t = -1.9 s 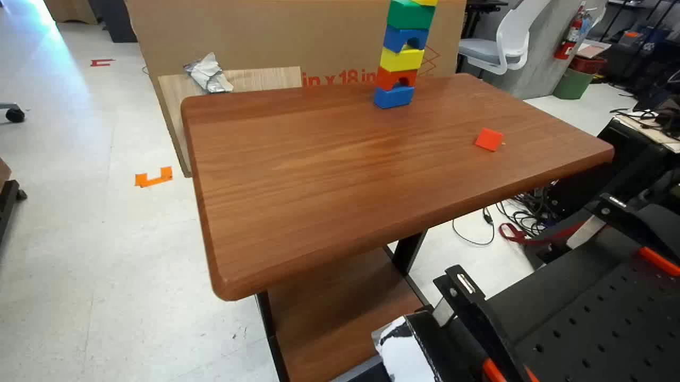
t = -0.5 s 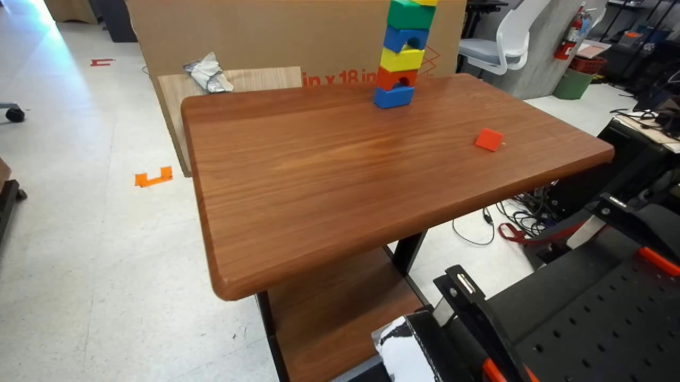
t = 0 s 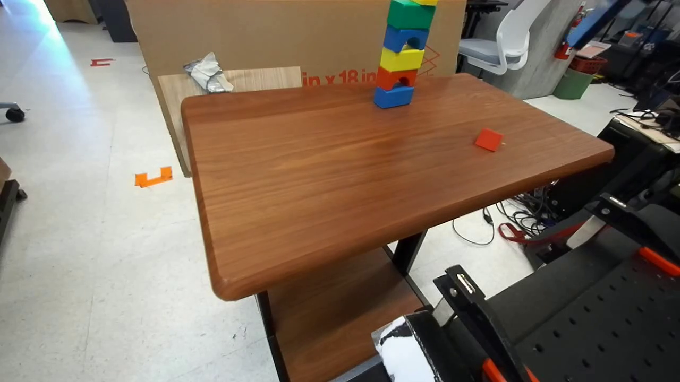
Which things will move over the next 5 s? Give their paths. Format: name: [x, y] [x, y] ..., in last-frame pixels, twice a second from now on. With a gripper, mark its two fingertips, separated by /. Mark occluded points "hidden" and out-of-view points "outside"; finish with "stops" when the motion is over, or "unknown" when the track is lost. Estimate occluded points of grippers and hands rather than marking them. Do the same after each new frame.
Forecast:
small red block: [489, 140] [489, 140] [489, 140] [489, 140] [489, 140] [480, 137] [487, 133] [514, 45] hidden hidden hidden
gripper: [567, 43]/outside [545, 111]/[474, 68] [536, 129]/[478, 92] [540, 155]/[484, 122] [521, 155]/[468, 124] [495, 152]/[464, 134] [492, 146]/[472, 137] [525, 64]/[500, 56] outside outside outside

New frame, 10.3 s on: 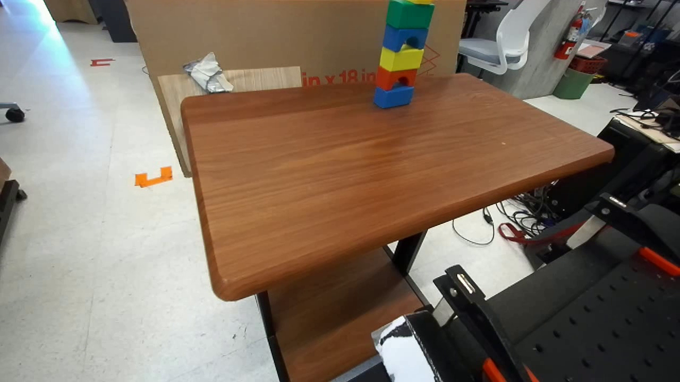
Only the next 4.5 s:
small red block: hidden hidden hidden hidden [510, 23] [497, 95] [489, 105] stops
gripper: outside outside outside outside [519, 35]/[499, 31] [503, 100]/[485, 97] [495, 110]/[477, 107] [502, 83]/[465, 76] outside outside

